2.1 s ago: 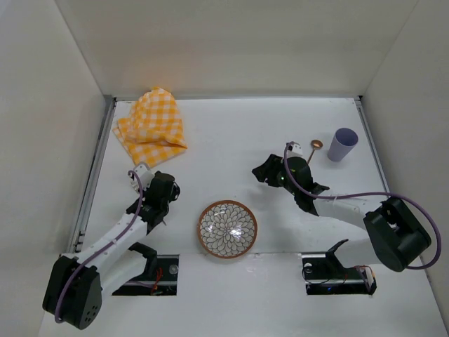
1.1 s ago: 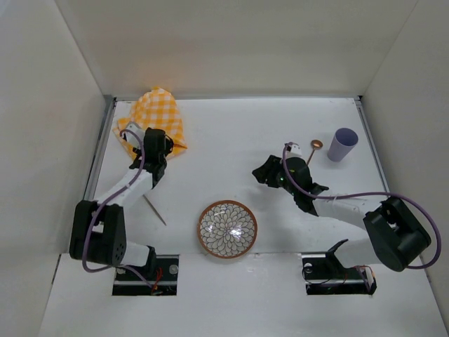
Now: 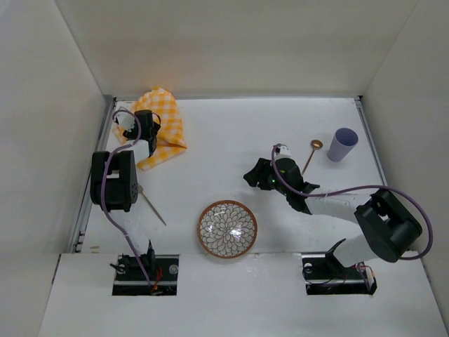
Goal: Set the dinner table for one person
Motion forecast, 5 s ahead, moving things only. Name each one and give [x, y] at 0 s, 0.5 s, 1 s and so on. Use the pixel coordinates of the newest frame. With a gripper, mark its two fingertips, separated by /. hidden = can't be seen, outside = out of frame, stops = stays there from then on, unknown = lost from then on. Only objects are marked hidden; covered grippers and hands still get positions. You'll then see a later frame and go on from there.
orange checkered cloth: [151, 128] [162, 130] [190, 133] [208, 135] [205, 136] [201, 140] [214, 145] [216, 142] [218, 134] [224, 96] [222, 137]
robot's left gripper: [144, 136]/[152, 126] [147, 139]/[149, 136] [195, 129]/[196, 128] [215, 121]/[216, 120] [205, 126]/[206, 124] [207, 128]/[208, 126] [202, 127]/[203, 125] [205, 126]/[206, 124] [200, 125]/[201, 123] [181, 60]/[182, 58] [177, 163]/[180, 160]
robot's right gripper: [244, 176]/[254, 177] [244, 176]/[254, 177] [243, 176]/[255, 178] [229, 177]/[241, 181] [201, 169]/[210, 175] [205, 171]/[206, 172] [241, 169]/[241, 169] [239, 169]/[249, 174] [242, 176]/[242, 176] [281, 68]/[281, 68] [267, 157]/[273, 155]

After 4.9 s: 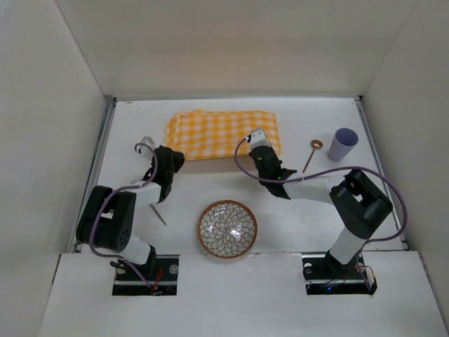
orange checkered cloth: [222, 135] [219, 150] [220, 150] [220, 152] stops
patterned plate with brown rim: [227, 229] [227, 229] [227, 229] [227, 229] [227, 229] [227, 229] [227, 225] [215, 159] [215, 154] stops
robot's left gripper: [179, 154]/[181, 152] [156, 164]/[162, 157] [178, 170]/[184, 163] [176, 174]/[182, 167] [173, 165]/[180, 159] [178, 179]/[186, 174] [170, 174]/[178, 169] [171, 175]/[179, 169] [173, 175]/[180, 169] [172, 175]/[179, 170] [179, 177]/[183, 175]
robot's right gripper: [268, 151]/[270, 150] [263, 162]/[276, 161] [268, 169]/[269, 170] [270, 176]/[270, 176] [249, 208]/[261, 209] [244, 229]/[253, 229] [246, 223]/[246, 223] [234, 159]/[234, 159] [232, 158]/[233, 159] [238, 160]/[247, 166] [321, 113]/[322, 114]

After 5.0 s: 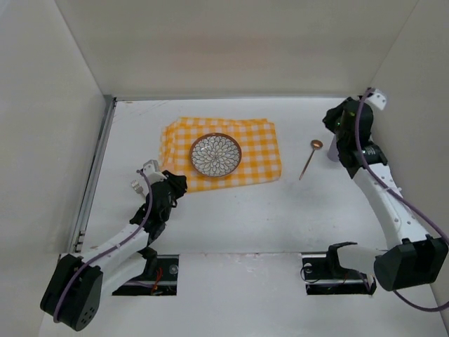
purple cup: [342, 145] [342, 145] [333, 131] [297, 114] [264, 118] [260, 121] stops
copper spoon: [310, 158] [310, 158] [310, 158] [310, 158] [310, 158] [310, 158] [310, 158] [310, 158] [310, 158] [301, 160] [282, 164]
robot's right gripper: [329, 111]/[332, 113] [355, 133]/[364, 141] [350, 151]/[350, 151] [297, 106]/[298, 106] [271, 117]/[271, 117] [270, 121]/[271, 122] [265, 116]/[273, 118] [290, 113]/[295, 115] [309, 159]/[314, 161] [309, 158]/[310, 159] [306, 149]/[306, 149]

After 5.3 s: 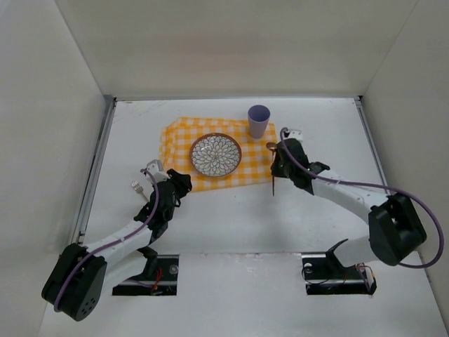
copper spoon: [273, 166] [252, 162] [248, 155] stops
silver fork: [149, 201] [149, 201] [149, 201] [149, 201] [149, 201] [149, 201] [149, 201] [151, 198] [176, 165] [181, 158] [182, 158]
robot's left gripper: [180, 179]/[188, 175] [180, 179]/[188, 175] [180, 179]/[188, 175] [177, 178]/[185, 174] [155, 183]/[163, 176] [145, 210]/[152, 203] [148, 207]/[153, 202] [152, 200]/[155, 198] [179, 160]/[183, 159] stops
robot's right gripper: [273, 167]/[273, 167] [253, 162]/[253, 162] [249, 155]/[249, 155] [247, 157]/[255, 157] [264, 164]/[266, 164] [259, 165]/[262, 165] [258, 165]/[262, 166] [261, 165]/[267, 166] stops

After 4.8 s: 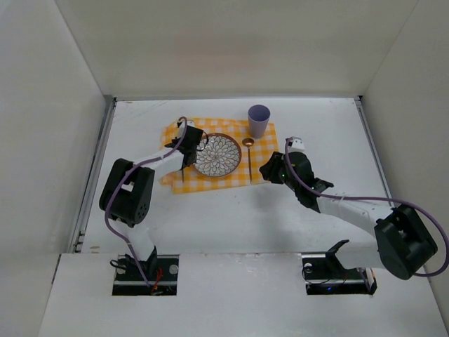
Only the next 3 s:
robot's left gripper: [181, 158]/[184, 158] [181, 159]/[184, 159] [180, 162]/[183, 162] [174, 166]/[184, 165] [157, 168]/[169, 163] [143, 199]/[153, 189] [148, 198]/[157, 189]
robot's right gripper: [260, 168]/[266, 169] [260, 168]/[266, 169] [260, 168]/[266, 169] [259, 168]/[268, 169] [263, 165]/[273, 166] [269, 160]/[286, 166] [277, 161]/[296, 168]

